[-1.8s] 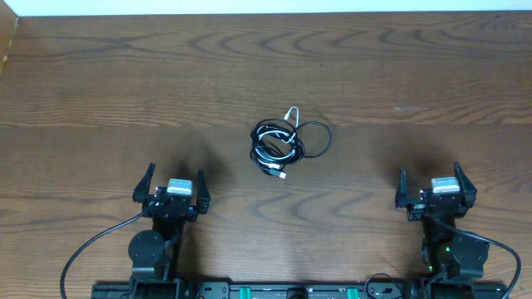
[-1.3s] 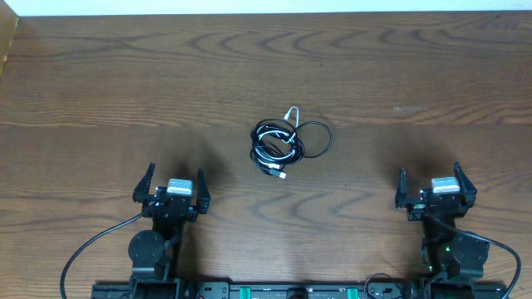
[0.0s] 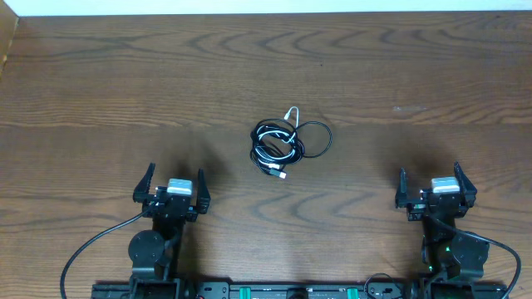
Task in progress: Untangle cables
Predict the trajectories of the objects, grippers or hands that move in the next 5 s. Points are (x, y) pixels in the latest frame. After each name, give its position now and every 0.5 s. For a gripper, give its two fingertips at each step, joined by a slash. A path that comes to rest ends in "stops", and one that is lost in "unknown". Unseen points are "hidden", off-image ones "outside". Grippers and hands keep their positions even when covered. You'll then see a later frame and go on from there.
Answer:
robot's left gripper: (157, 165)/(201, 173) (157, 165)/(201, 173) (157, 165)/(201, 173) (152, 161)/(198, 167) (127, 150)/(182, 152) (130, 79)/(189, 92) (147, 73)/(199, 80) (153, 94)/(203, 99) (188, 107)/(190, 107) (214, 147)/(219, 147) (217, 154)/(240, 148)
robot's right gripper: (401, 169)/(451, 164) (402, 169)/(451, 164) (401, 169)/(451, 164) (401, 169)/(451, 164) (401, 169)/(451, 164) (409, 160)/(461, 157) (434, 143)/(500, 137) (393, 83)/(440, 64) (365, 90)/(365, 90) (297, 133)/(305, 133) (277, 143)/(293, 139)

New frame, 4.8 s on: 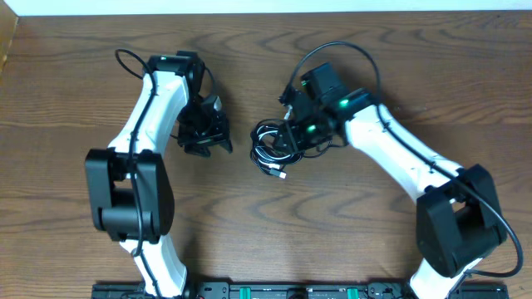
black cable: (283, 145) (283, 145) (286, 145) (288, 144) (289, 144) (287, 145) (286, 142) (289, 139) stops
white cable: (278, 142) (278, 142) (282, 140) (283, 139) (284, 139) (283, 139) (283, 137) (287, 135) stops
robot's left gripper: (211, 155)/(232, 151) (222, 150)/(247, 142) (238, 147)/(264, 142) (246, 145)/(269, 139) (249, 143)/(269, 134) (262, 149)/(281, 144) (255, 156)/(274, 152) (267, 146)/(268, 145) (225, 111)/(227, 110) (209, 116)/(213, 114) (204, 119)/(212, 116)
robot's right gripper: (273, 146)/(286, 142) (292, 142)/(310, 139) (301, 146)/(310, 144) (306, 141)/(306, 141) (313, 138)/(313, 138) (300, 145)/(307, 146) (301, 146)/(311, 146) (306, 147)/(307, 147) (291, 136)/(297, 134) (250, 150)/(265, 135) (264, 154)/(270, 148)

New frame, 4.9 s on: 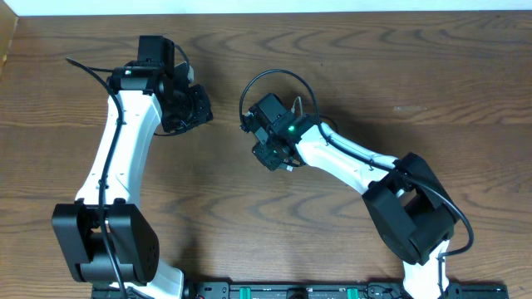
black cable: (293, 139) (291, 139) (291, 139) (291, 139) (291, 139) (291, 139) (291, 139) (291, 141) (290, 144) (290, 147) (307, 138)
white cable: (288, 135) (286, 135) (286, 135) (286, 135) (286, 135) (286, 135) (286, 135) (283, 139) (280, 143) (276, 147) (293, 137)
robot's left gripper: (204, 119)/(212, 116) (202, 121)/(216, 116) (210, 119)/(227, 111) (189, 120)/(221, 107) (184, 121)/(220, 107) stops
robot's right gripper: (261, 155)/(271, 146) (272, 132)/(272, 132) (274, 132)/(285, 125) (251, 150)/(279, 125) (253, 152)/(280, 127) (256, 164)/(282, 141) (266, 155)/(272, 150) (265, 131)/(265, 131) (280, 118)/(280, 118) (274, 145)/(274, 145) (306, 125)/(308, 128)

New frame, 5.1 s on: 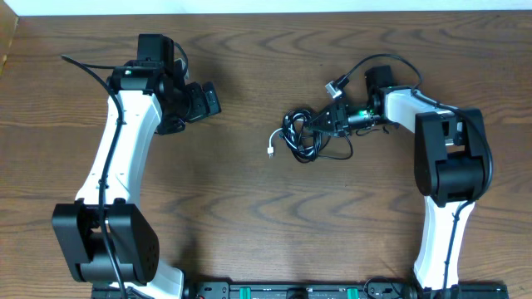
black cable: (309, 136) (313, 134) (313, 134) (319, 136) (326, 138) (326, 137) (326, 133) (328, 133) (329, 132) (323, 128) (315, 124)
white cable: (295, 135) (298, 135) (298, 135) (307, 136) (316, 138) (316, 138) (318, 139) (322, 138) (324, 137) (318, 135) (310, 132)
robot's right gripper: (307, 124)/(310, 127) (327, 106)/(330, 108) (293, 111)/(293, 111) (324, 129)/(324, 129) (325, 110)/(328, 109) (325, 129)/(341, 127) (334, 139)/(334, 139) (329, 133)/(343, 128) (332, 130)/(339, 127) (313, 127)/(313, 127) (289, 119)/(289, 119)

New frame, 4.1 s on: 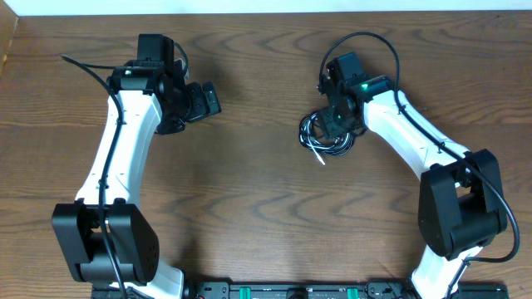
black cable: (329, 132) (321, 127) (313, 122) (307, 118) (311, 110) (310, 107) (305, 106) (304, 105) (304, 105) (304, 108) (297, 119)
white cable: (324, 137) (316, 134) (308, 132) (302, 129) (302, 121) (301, 119) (297, 118) (296, 119) (296, 120) (297, 125) (287, 127)
robot's left gripper: (183, 121)/(219, 107) (183, 121)/(219, 107) (183, 121)/(219, 107) (183, 121)/(219, 107) (184, 116)/(220, 103) (197, 115)/(229, 105) (261, 115)/(273, 122) (269, 114)/(285, 126) (279, 110)/(295, 121) (288, 116)/(294, 120) (276, 126)/(278, 127)
robot's right gripper: (323, 129)/(345, 120) (300, 129)/(300, 129) (299, 117)/(299, 117) (308, 119)/(308, 119) (313, 109)/(313, 109) (319, 106)/(319, 106) (316, 105)/(316, 105) (315, 103)/(315, 103) (315, 103)/(315, 103) (315, 102)/(315, 102) (320, 114)/(320, 114)

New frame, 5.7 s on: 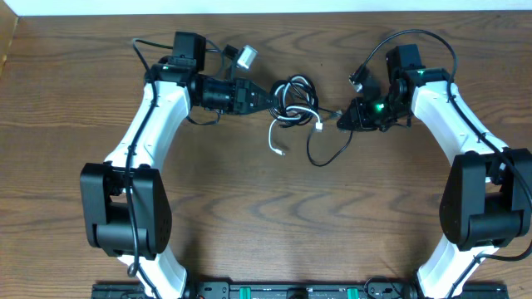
black cable: (301, 110) (293, 107) (293, 114) (290, 121) (296, 127) (298, 132) (298, 134) (299, 128) (307, 124) (315, 119) (313, 120)
white cable: (291, 112) (286, 109) (287, 122) (283, 126) (281, 127) (282, 127) (284, 127) (290, 124) (299, 119) (308, 115) (306, 115)
robot's left gripper: (277, 103)/(278, 103) (270, 97)/(271, 96) (269, 97)/(270, 94) (270, 103)/(270, 100) (273, 104)/(273, 101) (272, 106)/(272, 102) (265, 109)/(266, 106) (252, 112)/(252, 110) (226, 123)/(226, 122) (240, 99)/(254, 79) (267, 93)/(277, 101)
robot's right gripper: (339, 124)/(339, 124) (332, 125)/(348, 125) (335, 108)/(348, 101) (293, 123)/(309, 105) (284, 131)/(298, 114) (287, 124)/(287, 123) (297, 118)/(297, 118) (309, 109)/(309, 109) (340, 95)/(340, 95) (326, 103)/(326, 103) (326, 103)/(326, 103)

